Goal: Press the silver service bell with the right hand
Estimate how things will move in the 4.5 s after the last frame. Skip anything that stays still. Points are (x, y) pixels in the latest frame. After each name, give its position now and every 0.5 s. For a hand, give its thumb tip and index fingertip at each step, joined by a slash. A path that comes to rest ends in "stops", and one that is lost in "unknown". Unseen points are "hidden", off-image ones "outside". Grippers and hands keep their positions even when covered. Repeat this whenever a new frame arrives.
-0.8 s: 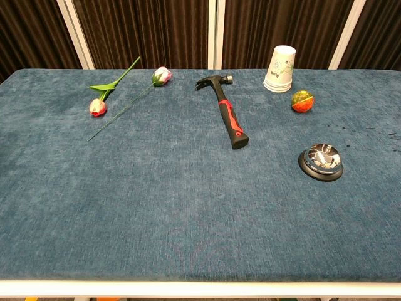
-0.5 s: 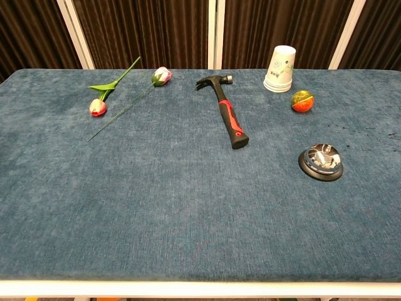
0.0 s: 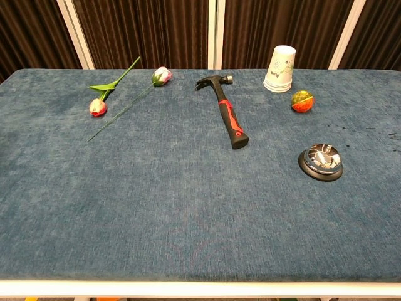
right robot hand: outside outside (381, 158)/(345, 132) (371, 161)/(335, 136) (363, 171)/(326, 144) (366, 165)/(331, 140) (366, 171)/(331, 145) (366, 168)/(331, 141) (368, 157)/(332, 132) outside

